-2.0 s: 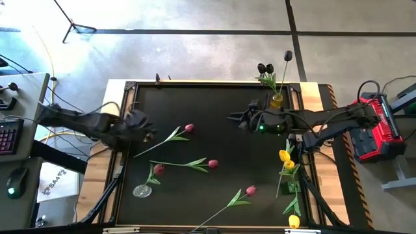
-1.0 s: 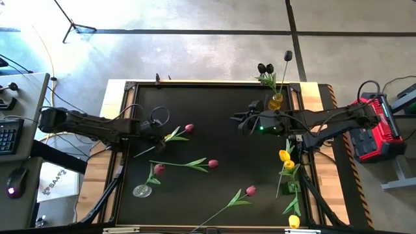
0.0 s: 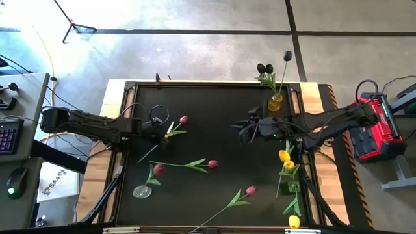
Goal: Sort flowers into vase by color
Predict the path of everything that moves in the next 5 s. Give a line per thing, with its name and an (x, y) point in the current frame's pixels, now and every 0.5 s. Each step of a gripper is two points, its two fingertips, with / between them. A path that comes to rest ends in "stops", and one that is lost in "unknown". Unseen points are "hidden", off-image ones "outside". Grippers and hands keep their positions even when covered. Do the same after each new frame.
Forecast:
pink tulip: (166, 136) (170, 129) (173, 122) (172, 121) (155, 136) (141, 153) (134, 169) (131, 174) (132, 183) (134, 191) (148, 176)
left gripper: (163, 142)/(161, 139) (167, 136)/(166, 134) (171, 131)/(170, 128) (171, 130)/(171, 128) (155, 145)/(156, 142) (141, 159)/(142, 156) (132, 172)/(134, 170) (130, 178)/(132, 176) (133, 183)/(135, 181) (135, 188)/(137, 186) (145, 181)/(146, 179)
right gripper: (231, 126)/(235, 122) (236, 131)/(239, 127) (241, 137)/(244, 132) (244, 141)/(248, 136) (244, 138)/(248, 134) (244, 132)/(248, 129) (241, 127)/(245, 125) (236, 128)/(240, 126) (231, 131)/(235, 129) (226, 133)/(230, 131) (224, 135)/(228, 133)

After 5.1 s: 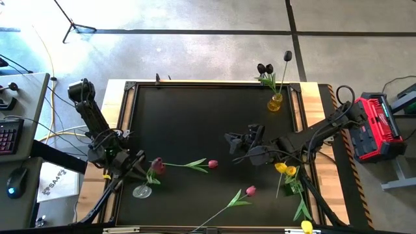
left gripper: (147, 179)/(148, 177) (140, 189)/(146, 183) (132, 168)/(140, 162) (144, 146)/(147, 142) (147, 130)/(147, 126) (147, 125)/(147, 122) (150, 119)/(149, 116) (162, 124)/(161, 121) (170, 123)/(169, 118) (173, 121)/(171, 115) (174, 120)/(172, 114)
right gripper: (224, 135)/(228, 133) (224, 140)/(228, 138) (223, 148)/(228, 144) (221, 161)/(225, 156) (229, 152)/(233, 147) (251, 137)/(254, 130) (266, 136)/(267, 129) (269, 141)/(269, 133) (270, 148)/(270, 139) (277, 158)/(281, 153) (283, 161)/(289, 158)

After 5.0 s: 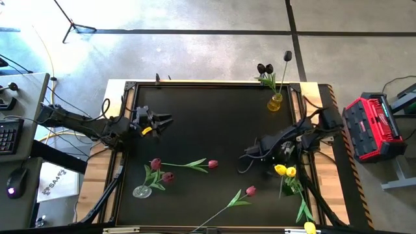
black tulip: (286, 160) (283, 158) (273, 154) (272, 155) (272, 155) (271, 155) (269, 153) (268, 154) (269, 155) (269, 155) (263, 153)
right gripper: (283, 161)/(289, 158) (281, 158)/(284, 156) (266, 146)/(270, 140) (247, 136)/(245, 130) (252, 135)/(250, 129) (264, 140)/(271, 138) (268, 143)/(273, 141) (268, 144)/(274, 142) (269, 147)/(276, 146) (270, 148)/(275, 148) (265, 144)/(269, 144)

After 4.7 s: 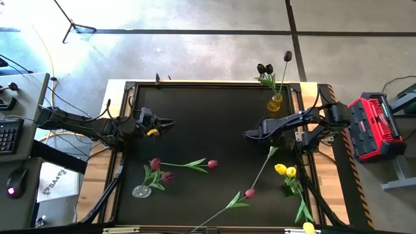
black tulip: (268, 155) (261, 150) (253, 134) (273, 94) (298, 70) (301, 67) (296, 67) (292, 70) (292, 78) (296, 85) (293, 84)
amber glass vase: (275, 103) (275, 103) (275, 103) (275, 103) (275, 103) (275, 103) (275, 103) (275, 103) (276, 107) (278, 111) (278, 112)
right gripper: (270, 148)/(274, 148) (263, 141)/(266, 141) (252, 126)/(255, 126) (274, 89)/(277, 90) (299, 68)/(302, 70) (303, 63)/(306, 65) (297, 63)/(300, 65) (293, 65)/(296, 67) (291, 75)/(295, 77) (292, 79)/(299, 82) (282, 79)/(290, 81)

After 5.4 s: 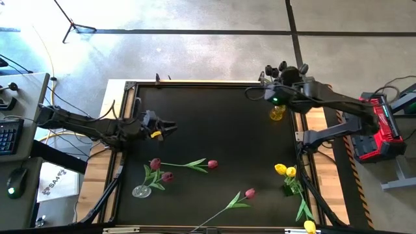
pink tulip: (190, 164) (190, 164) (190, 164) (190, 164) (191, 163) (191, 162) (191, 160) (191, 152) (185, 128) (169, 132) (153, 136)
left gripper: (178, 127)/(176, 123) (184, 142)/(183, 136) (179, 159)/(180, 150) (177, 168)/(177, 160) (177, 167)/(177, 161) (177, 165)/(177, 162) (178, 163)/(177, 161) (179, 156)/(178, 153) (180, 134)/(178, 131) (165, 138)/(164, 136) (150, 143)/(150, 141)
right gripper: (270, 83)/(278, 78) (261, 88)/(267, 83) (250, 94)/(256, 91) (249, 99)/(254, 94) (249, 99)/(254, 95) (250, 99)/(255, 95) (250, 97)/(256, 93) (250, 96)/(256, 92) (250, 101)/(255, 96) (247, 107)/(252, 103) (244, 114)/(249, 110)

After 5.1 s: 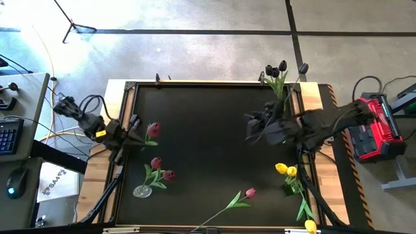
pink tulip: (150, 136) (140, 160) (132, 181) (137, 194) (145, 191) (146, 183) (146, 174) (147, 169) (150, 167) stops
left gripper: (147, 144)/(147, 142) (137, 165)/(138, 163) (130, 184)/(132, 182) (135, 193)/(137, 191) (141, 194)/(142, 191) (142, 188)/(143, 185) (142, 181)/(143, 179) (141, 179)/(142, 172) (138, 175)/(141, 164) (135, 157)/(137, 147) (138, 132)/(138, 123)
right gripper: (244, 115)/(249, 112) (236, 122)/(241, 119) (230, 128)/(235, 126) (229, 129)/(233, 127) (226, 130)/(231, 128) (226, 132)/(230, 130) (225, 133)/(230, 131) (225, 139)/(229, 136) (226, 153)/(229, 148) (233, 184)/(231, 175) (233, 209)/(227, 201)

